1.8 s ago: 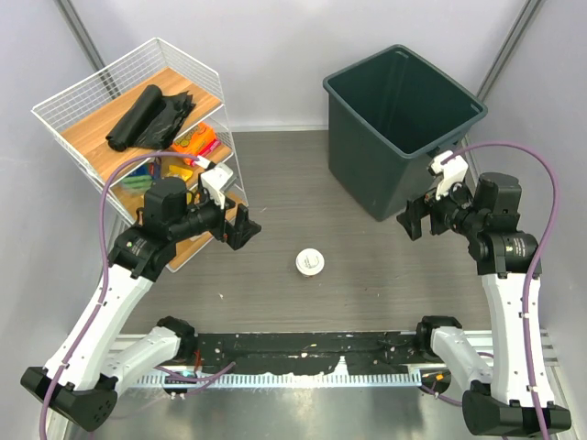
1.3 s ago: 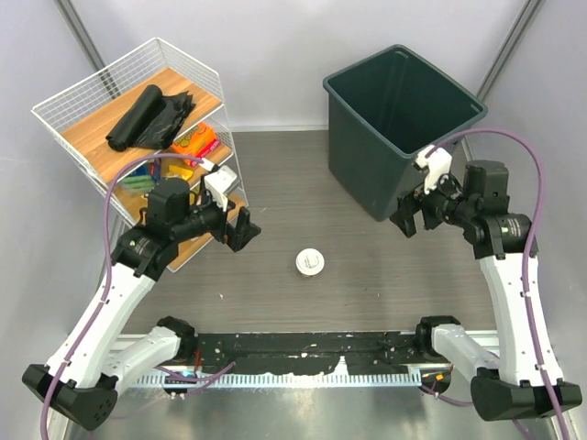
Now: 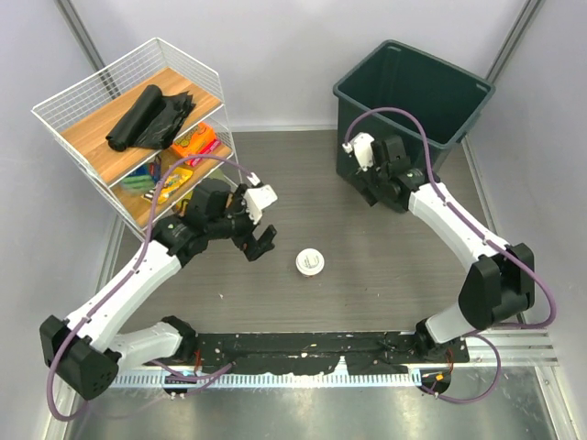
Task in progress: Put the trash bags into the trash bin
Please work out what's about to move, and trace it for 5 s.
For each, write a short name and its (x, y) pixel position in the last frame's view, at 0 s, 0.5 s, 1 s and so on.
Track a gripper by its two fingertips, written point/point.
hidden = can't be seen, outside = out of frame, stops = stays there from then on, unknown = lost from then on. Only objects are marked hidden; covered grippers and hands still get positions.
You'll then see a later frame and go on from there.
white lidded cup: (310, 262) (310, 262) (310, 262) (310, 262) (310, 262) (310, 262) (361, 256) (416, 253) (451, 254) (463, 255) (463, 253)
robot's left gripper: (256, 217)/(274, 245) (261, 235)/(273, 264) (242, 238)/(256, 269) (235, 240)/(250, 271) (233, 240)/(248, 271) (232, 241)/(246, 272) (233, 231)/(249, 262) (237, 219)/(254, 251) (235, 212)/(255, 243) (231, 211)/(252, 241) (226, 199)/(250, 229)
robot's right gripper: (372, 192)/(395, 173) (359, 211)/(380, 189) (319, 260)/(330, 232) (312, 273)/(320, 244) (309, 278)/(316, 250) (308, 273)/(313, 253) (343, 260)/(351, 240) (405, 261)/(420, 244) (445, 265)/(463, 257) (453, 260)/(472, 254) (453, 259)/(477, 250)

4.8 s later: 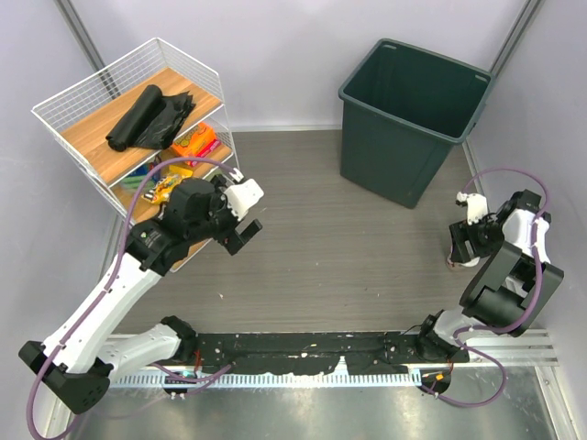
black trash bag roll: (150, 119) (150, 119) (150, 119) (150, 119) (150, 119) (150, 119) (155, 120) (161, 121) (180, 124) (212, 126) (271, 170)
robot's left gripper: (228, 203)/(251, 233) (226, 200)/(250, 229) (225, 202)/(249, 231) (199, 154)/(235, 179) (135, 94)/(185, 106) (92, 101)/(141, 106) (112, 114)/(151, 116) (136, 116)/(153, 117) (160, 116)/(166, 116) (203, 116)/(208, 117) (270, 159)/(275, 162)
robot's right gripper: (453, 260)/(474, 253) (453, 258)/(479, 249) (454, 259)/(480, 248) (454, 240)/(484, 225) (440, 222)/(470, 204) (429, 223)/(458, 205) (427, 228)/(454, 211) (426, 224)/(453, 205) (421, 214)/(447, 194) (414, 210)/(439, 190) (405, 205)/(430, 184)

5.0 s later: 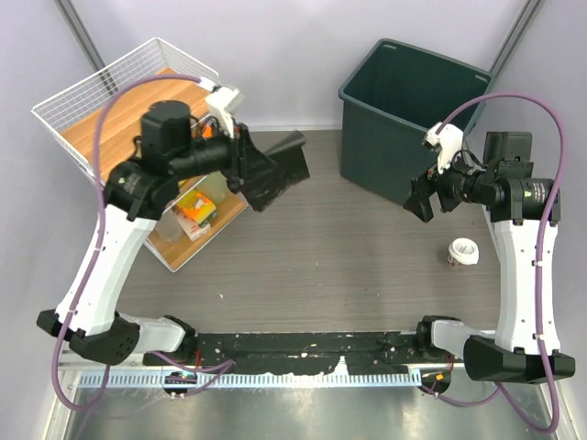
black trash bag roll: (273, 171) (309, 228) (321, 244) (333, 259) (333, 259) (333, 258) (332, 257) (330, 256) (329, 248) (341, 243) (343, 237)
robot's left gripper: (271, 160)/(276, 163) (313, 219)/(316, 223) (348, 256)/(351, 259) (329, 238)/(341, 246) (314, 231)/(332, 250) (320, 243)/(330, 268) (315, 246)/(323, 268) (315, 254)/(318, 261) (310, 244)/(312, 245) (321, 241)/(323, 242) (325, 235)/(328, 236)
robot's right gripper: (405, 205)/(430, 184) (397, 215)/(419, 195) (396, 214)/(419, 196) (392, 228)/(414, 212) (386, 241)/(405, 224) (384, 245)/(404, 228) (385, 246)/(406, 229) (385, 248)/(405, 232) (383, 245)/(403, 229) (379, 240)/(398, 225) (375, 241)/(394, 226)

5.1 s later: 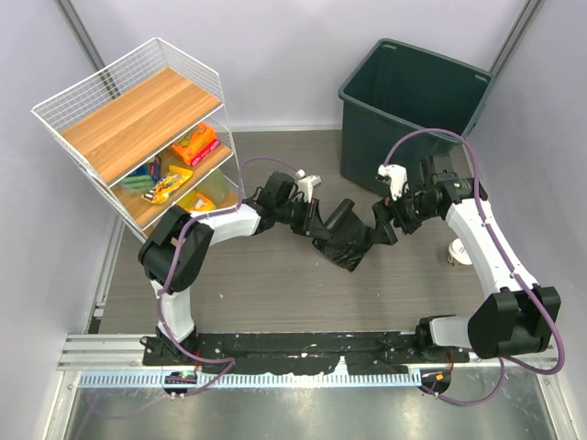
black trash bag roll: (343, 236) (343, 237) (340, 239) (339, 239) (336, 236) (340, 228) (345, 220) (350, 217) (352, 213) (348, 209) (357, 207)
robot's left gripper: (326, 235)/(328, 236) (324, 235)/(326, 236) (322, 239)/(323, 239) (321, 239)/(323, 239) (312, 234)/(315, 236) (302, 222)/(317, 230) (307, 211)/(323, 223) (304, 213)/(321, 228) (298, 200)/(316, 217) (272, 165)/(293, 180) (271, 184)/(290, 198)
robot's right gripper: (374, 241)/(393, 226) (362, 254)/(380, 239) (361, 251)/(380, 237) (354, 245)/(366, 237) (364, 241)/(364, 241) (376, 238)/(376, 238) (382, 214)/(382, 214) (393, 205)/(394, 205) (405, 203)/(405, 203) (411, 201)/(411, 201) (426, 196)/(426, 196)

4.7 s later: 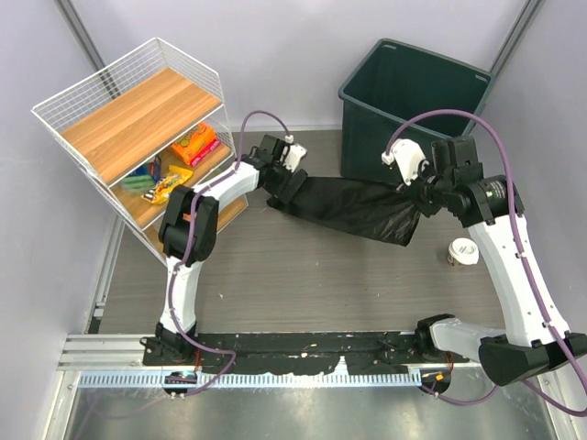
black trash bag roll: (349, 208) (364, 205) (374, 207) (386, 195) (388, 183) (375, 190) (362, 206) (358, 218) (371, 222) (375, 230) (378, 238)
robot's left gripper: (270, 184)/(290, 199) (276, 186)/(290, 197) (283, 202)/(299, 213) (289, 209)/(308, 220) (294, 203)/(314, 215) (284, 192)/(304, 207) (270, 171)/(292, 186) (273, 187)/(292, 201) (279, 202)/(280, 203) (276, 203)/(279, 205) (292, 213)/(293, 214)
robot's right gripper: (416, 199)/(416, 199) (436, 192)/(436, 192) (441, 187)/(441, 187) (448, 155)/(448, 155) (453, 137)/(453, 137) (455, 140)/(455, 140) (431, 167)/(431, 167) (430, 181)/(430, 181) (468, 188)/(468, 188) (466, 219)/(466, 219) (421, 211)/(441, 194)

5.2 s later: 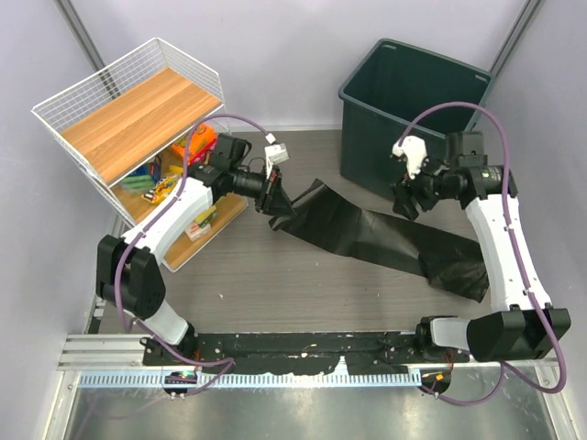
black trash bag roll: (380, 241) (374, 245) (375, 248) (378, 251) (380, 254) (381, 254) stops
robot's left gripper: (295, 211)/(295, 213) (293, 223)/(292, 225) (294, 226)/(294, 229) (294, 237)/(294, 238) (293, 250)/(296, 252) (277, 234)/(291, 244) (283, 213)/(297, 227) (292, 221)/(303, 236) (291, 213)/(304, 229) (290, 206)/(304, 222) (301, 213)/(314, 227)
robot's right gripper: (394, 210)/(410, 192) (339, 209)/(345, 187) (317, 224)/(317, 204) (322, 241)/(322, 241) (324, 260)/(324, 260) (330, 257)/(330, 257) (340, 256)/(340, 256) (348, 244)/(348, 244) (364, 253)/(364, 253) (380, 261)/(380, 261) (382, 268)/(382, 268)

